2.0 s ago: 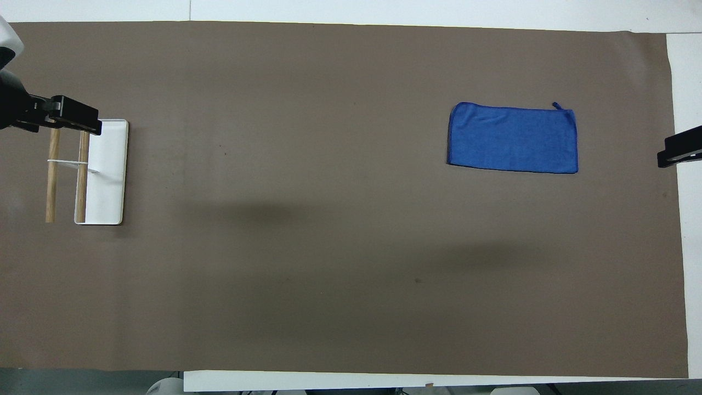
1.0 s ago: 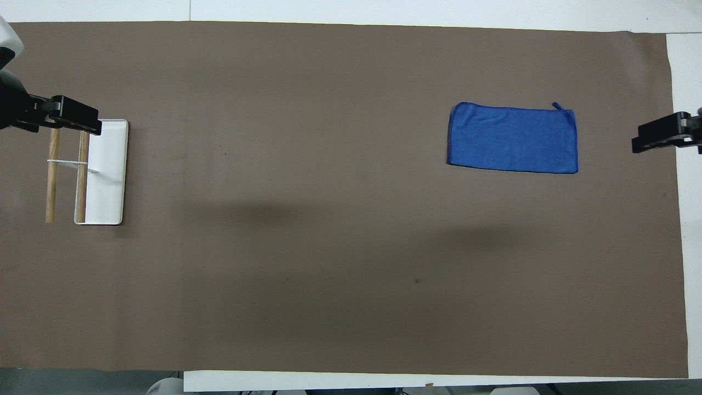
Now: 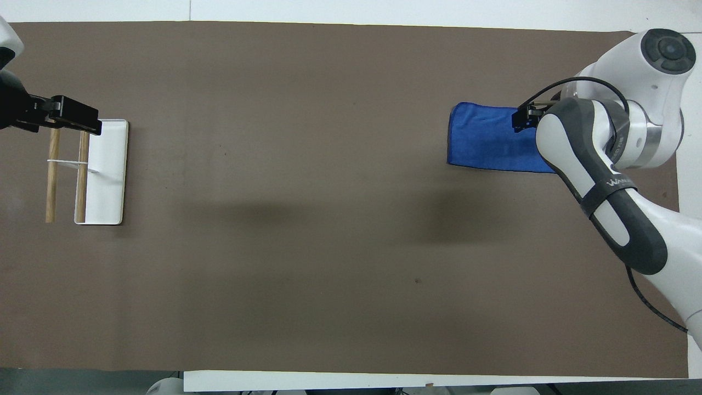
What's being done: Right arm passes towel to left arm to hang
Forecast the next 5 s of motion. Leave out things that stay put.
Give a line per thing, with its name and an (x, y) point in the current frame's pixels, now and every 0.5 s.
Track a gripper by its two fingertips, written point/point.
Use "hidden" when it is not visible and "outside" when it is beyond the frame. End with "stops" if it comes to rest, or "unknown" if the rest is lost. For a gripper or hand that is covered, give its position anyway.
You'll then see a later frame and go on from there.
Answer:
blue towel: (512, 138) (512, 138) (512, 138) (512, 138) (512, 138) (512, 138) (505, 137) (483, 138) (411, 133) (345, 115) (307, 102)
robot's left gripper: (94, 127)/(35, 125) (93, 127)/(35, 125) (93, 127)/(34, 125) (93, 127)/(34, 125) (93, 127)/(34, 125) (93, 127)/(34, 125) (93, 127)/(34, 125) (94, 127)/(35, 125) (105, 116)/(48, 126) (145, 87)/(110, 130) (186, 73)/(182, 129)
robot's right gripper: (556, 128)/(516, 128) (535, 132)/(500, 133) (530, 137)/(498, 138) (529, 138)/(498, 139) (530, 134)/(499, 135) (525, 134)/(503, 134) (517, 136)/(515, 136) (492, 125)/(489, 124) (420, 114)/(418, 111) (363, 90)/(362, 87) (331, 75)/(331, 71)

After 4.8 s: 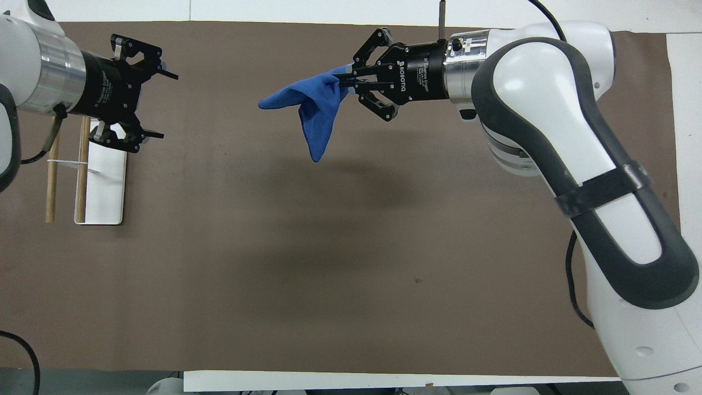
blue towel: (314, 105) (294, 96) (282, 100) (282, 100) (282, 100) (284, 101) (250, 106) (255, 124) (175, 125) (126, 136) (112, 143)
robot's left gripper: (172, 76)/(160, 130) (210, 57)/(216, 112) (233, 44)/(242, 97) (250, 57)/(257, 103) (258, 83)/(258, 86) (255, 82)/(256, 84) (251, 85)/(251, 87) (220, 88)/(220, 89) (138, 99)/(137, 100) (73, 120)/(73, 122) (82, 125)/(81, 127)
robot's right gripper: (333, 81)/(333, 78) (320, 75)/(320, 71) (305, 82)/(305, 78) (305, 83)/(304, 79) (305, 83)/(305, 79) (305, 87)/(305, 75) (346, 104)/(330, 55) (456, 98)/(419, 76) (593, 101)/(538, 100) (700, 126)/(628, 129) outside/(656, 159)

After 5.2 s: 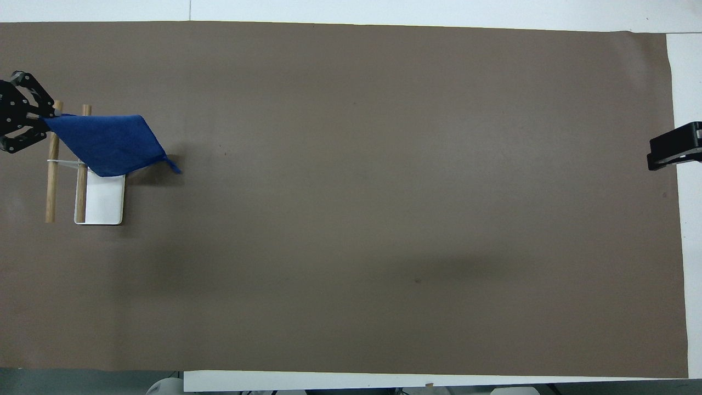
blue towel: (110, 143) (71, 133) (66, 132) (79, 134) (86, 135) stops
robot's left gripper: (68, 121)/(68, 123) (14, 114)/(13, 116) outside outside outside (26, 98)/outside (55, 106)/(4, 113) (88, 122)/(35, 128) (93, 123)/(38, 128) (88, 129)/(32, 133) (84, 131)/(27, 136)

